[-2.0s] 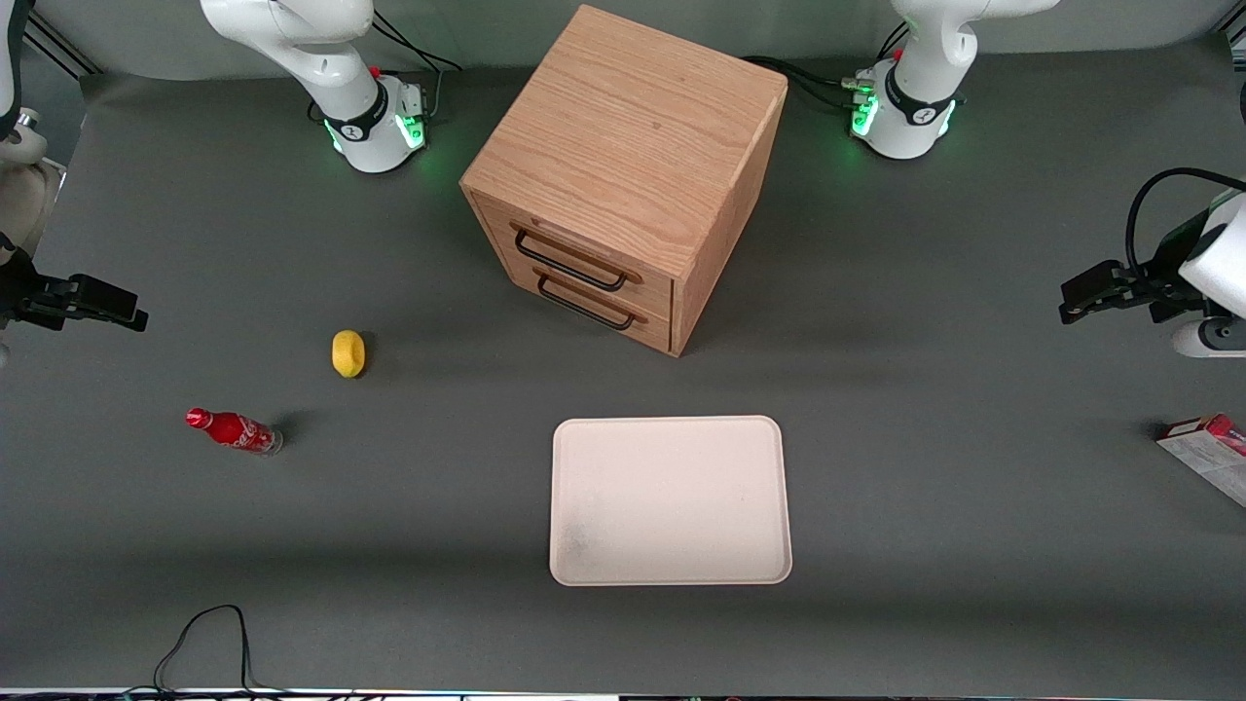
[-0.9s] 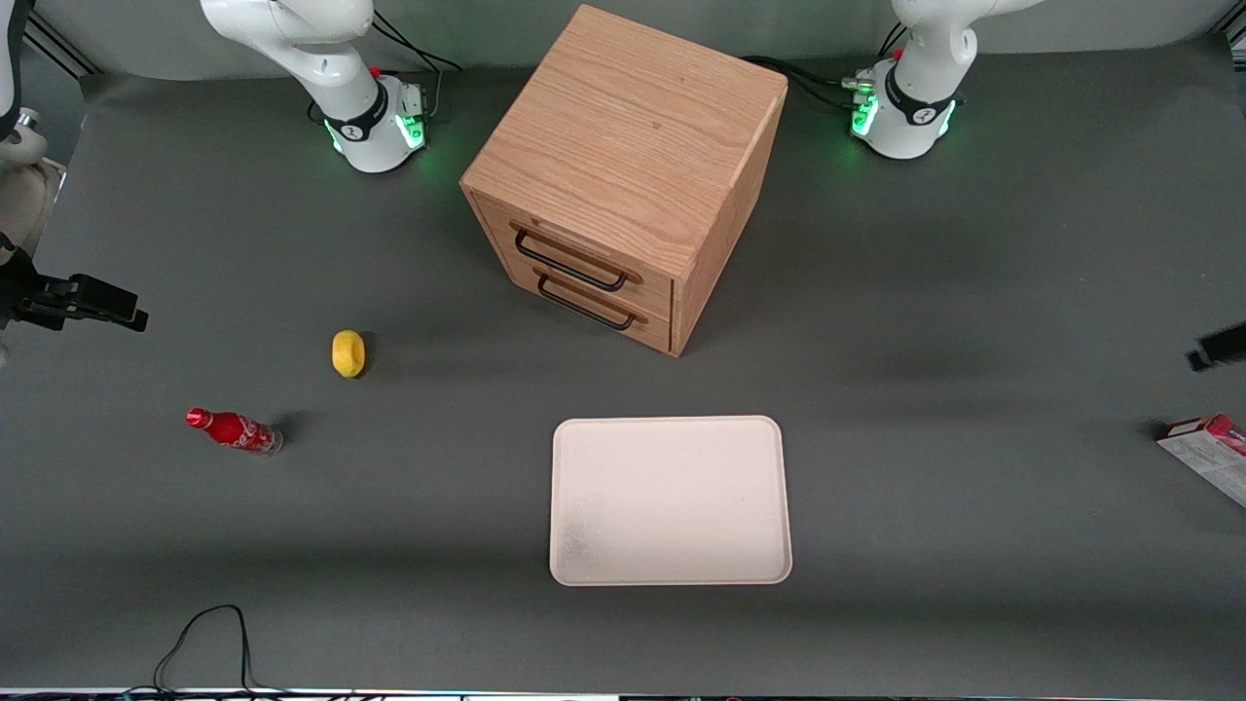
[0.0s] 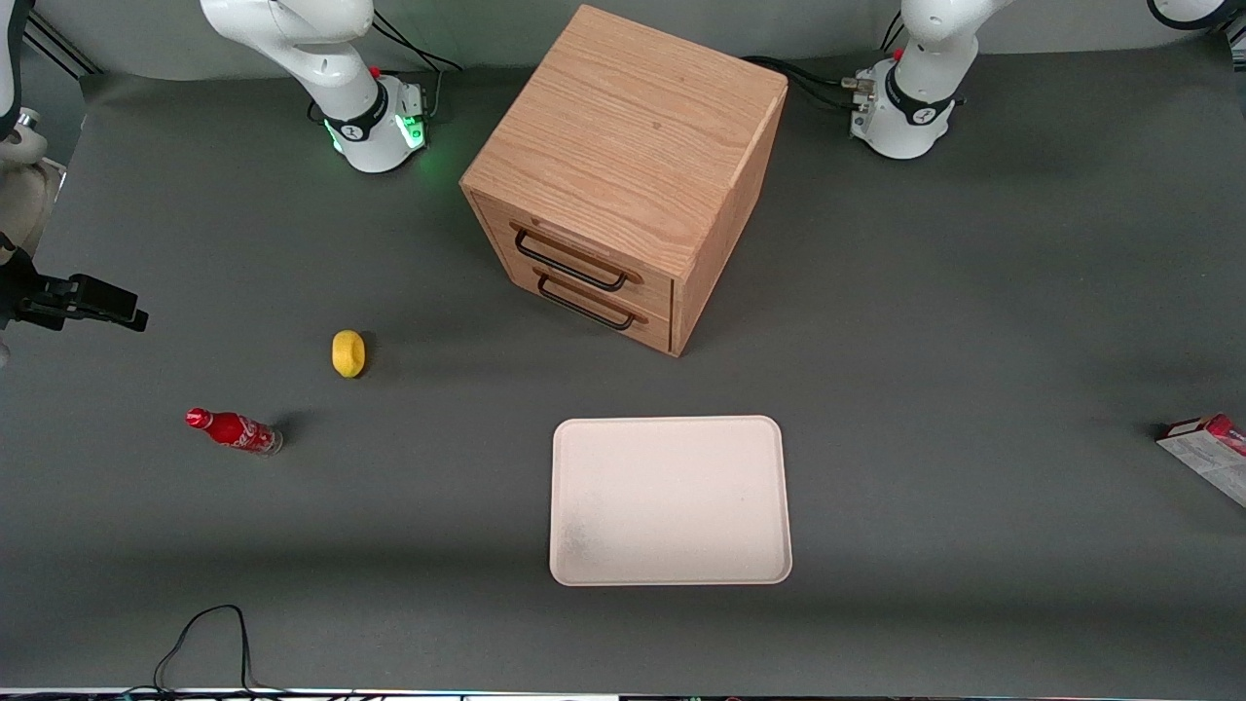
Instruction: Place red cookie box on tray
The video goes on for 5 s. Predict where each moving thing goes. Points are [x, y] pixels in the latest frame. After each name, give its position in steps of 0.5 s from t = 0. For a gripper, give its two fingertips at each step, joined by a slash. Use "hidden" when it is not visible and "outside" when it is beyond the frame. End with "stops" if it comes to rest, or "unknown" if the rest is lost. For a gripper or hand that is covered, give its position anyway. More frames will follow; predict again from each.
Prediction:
red and white cookie box: [1219, 461] [1219, 461] [1219, 461] [1219, 461] [1219, 461] [1220, 460] [1221, 458] hidden hidden hidden [1123, 388]
gripper: outside outside outside outside outside outside outside outside outside outside [1149, 388]/[1151, 387]

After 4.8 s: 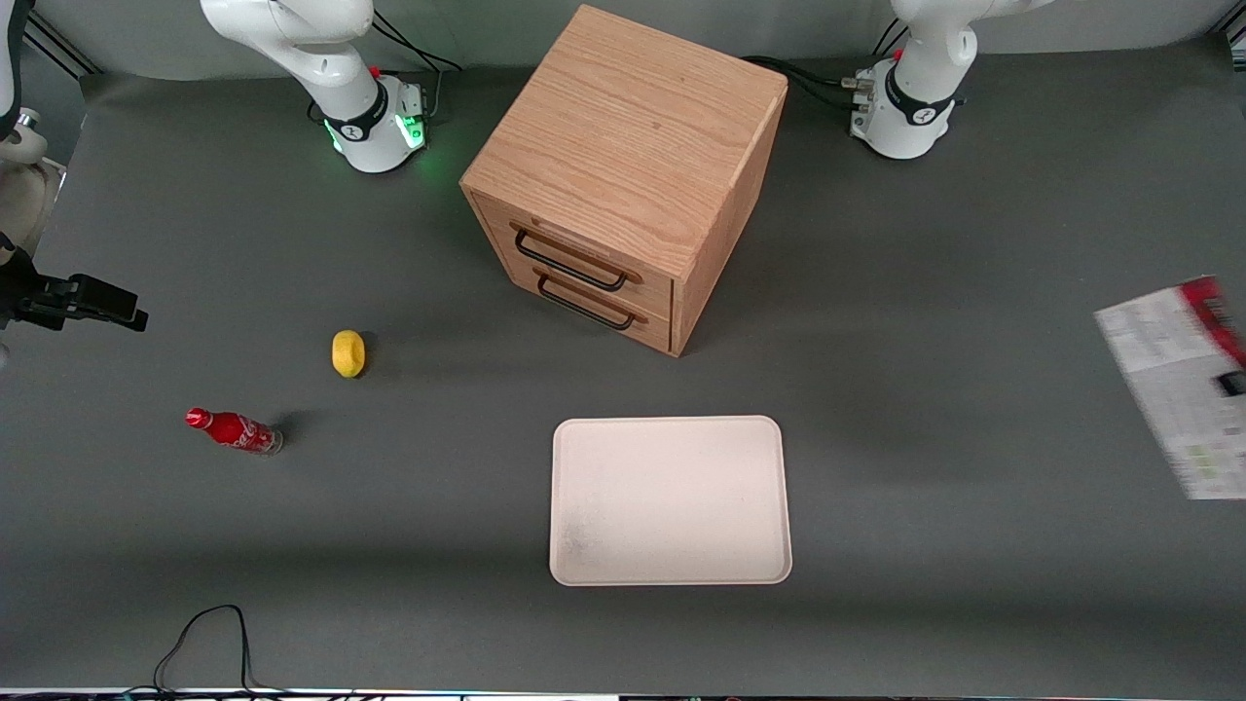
red and white cookie box: [1197, 389] [956, 384] [840, 401] [801, 457] [776, 480] [766, 494] stops
gripper: [1236, 384]/[1238, 384] [957, 382]/[959, 381] [841, 397]/[843, 397] [801, 456]/[802, 456] [772, 482]/[774, 481] [767, 495]/[769, 495] [762, 497]/[769, 496] [748, 503]/[801, 493] [790, 444]/[864, 428] [860, 373]/[943, 354] [1026, 365]/[1114, 353]

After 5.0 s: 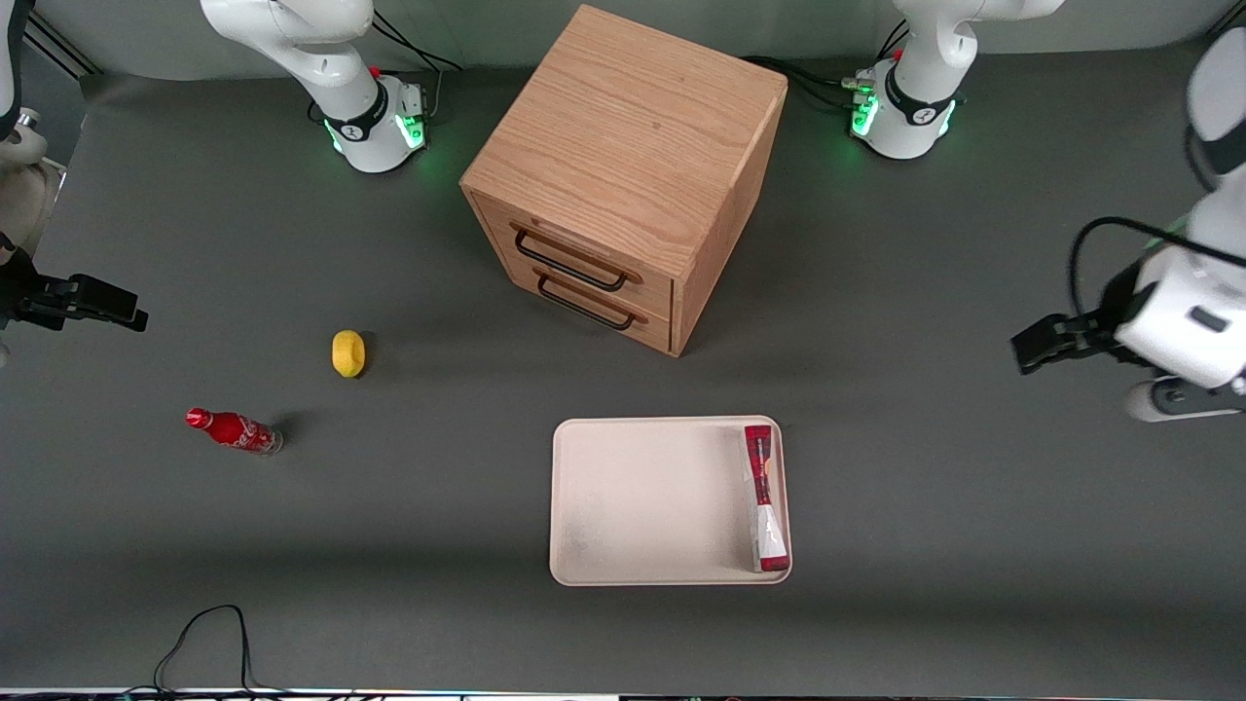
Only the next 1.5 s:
gripper: [1023, 366]/[1112, 354] [1078, 351]/[1164, 343] [1077, 330]/[1162, 321] [1068, 315]/[1150, 307]

